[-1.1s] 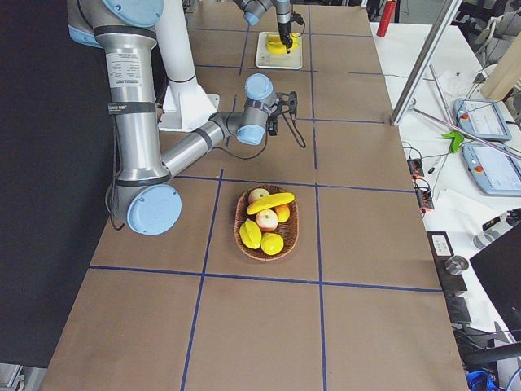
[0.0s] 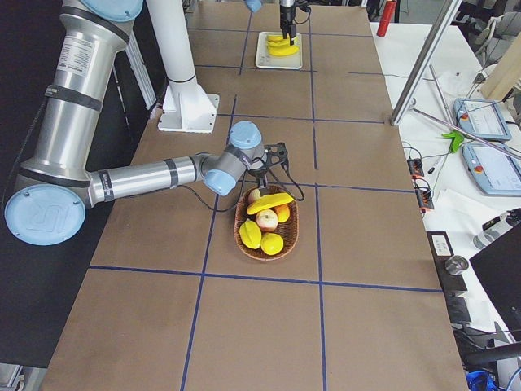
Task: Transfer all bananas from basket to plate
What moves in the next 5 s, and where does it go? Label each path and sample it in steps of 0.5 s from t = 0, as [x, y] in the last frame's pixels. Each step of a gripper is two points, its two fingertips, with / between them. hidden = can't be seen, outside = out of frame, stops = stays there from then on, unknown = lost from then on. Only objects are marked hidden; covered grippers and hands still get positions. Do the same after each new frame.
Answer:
yellow banana: [270, 201] [270, 201] [270, 201] [273, 196] [280, 183] [286, 155] [283, 117] [279, 81] [279, 79] [278, 77] [278, 75]
robot's left gripper: [283, 43]/[290, 48] [281, 47]/[288, 52] [281, 47]/[288, 52] [281, 47]/[288, 52] [282, 47]/[288, 53] [280, 55]/[288, 59] [281, 57]/[289, 56] [285, 65]/[294, 62] [283, 76]/[292, 75] [279, 82]/[286, 81] [283, 83]/[285, 82]
robot's right gripper: [261, 173]/[266, 194] [258, 190]/[264, 210] [258, 196]/[264, 212] [265, 200]/[268, 208] [263, 182]/[266, 192] [286, 131]/[286, 141] [280, 89]/[280, 98] [265, 77]/[265, 85] [263, 74]/[263, 82] [263, 73]/[263, 81] [262, 68]/[263, 84]

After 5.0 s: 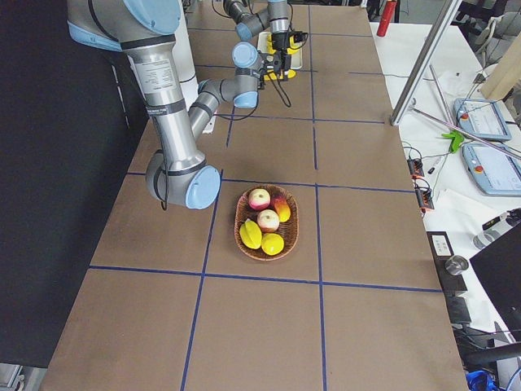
yellow banana: [278, 75] [282, 67] [287, 59] [289, 55] hidden hidden hidden [284, 59] stops
robot's left gripper: [283, 83]/[285, 82] [291, 76]/[294, 76] [295, 64]/[298, 66] [289, 58]/[292, 60] [288, 54]/[292, 59] [289, 44]/[293, 51] [297, 18]/[298, 27] outside/[298, 4] outside/[291, 2] stops
robot's right gripper: [262, 68]/[263, 84] [266, 67]/[267, 89] [276, 89]/[277, 108] [283, 110]/[286, 127] [287, 114]/[290, 132] [302, 135]/[308, 154] [306, 178]/[314, 201] [300, 209]/[307, 236] [295, 232]/[298, 261] [288, 255]/[286, 286] [288, 262]/[286, 293]

